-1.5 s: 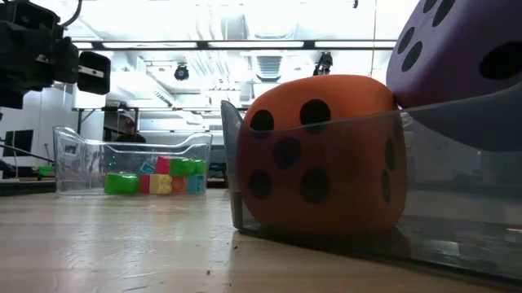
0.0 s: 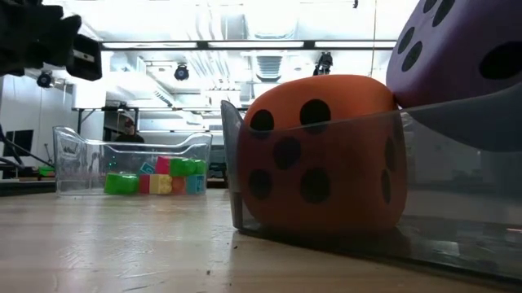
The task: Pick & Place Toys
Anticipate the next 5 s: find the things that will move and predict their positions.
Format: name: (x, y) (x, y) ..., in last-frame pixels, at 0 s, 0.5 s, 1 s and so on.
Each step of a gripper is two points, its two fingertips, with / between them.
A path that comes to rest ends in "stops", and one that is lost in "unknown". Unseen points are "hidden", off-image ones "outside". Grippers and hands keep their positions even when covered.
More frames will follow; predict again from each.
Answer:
robot's left gripper: (74, 19)/(56, 11) (78, 34)/(61, 26) (89, 37)/(74, 30) (92, 39)/(77, 32) (126, 66)/(119, 60) (132, 72)/(126, 67) stops
robot's right gripper: (455, 65)/(421, 79) (444, 82)/(415, 92) (454, 66)/(420, 75) (422, 83)/(402, 91) (422, 96)/(402, 103) (422, 89)/(402, 97) stops

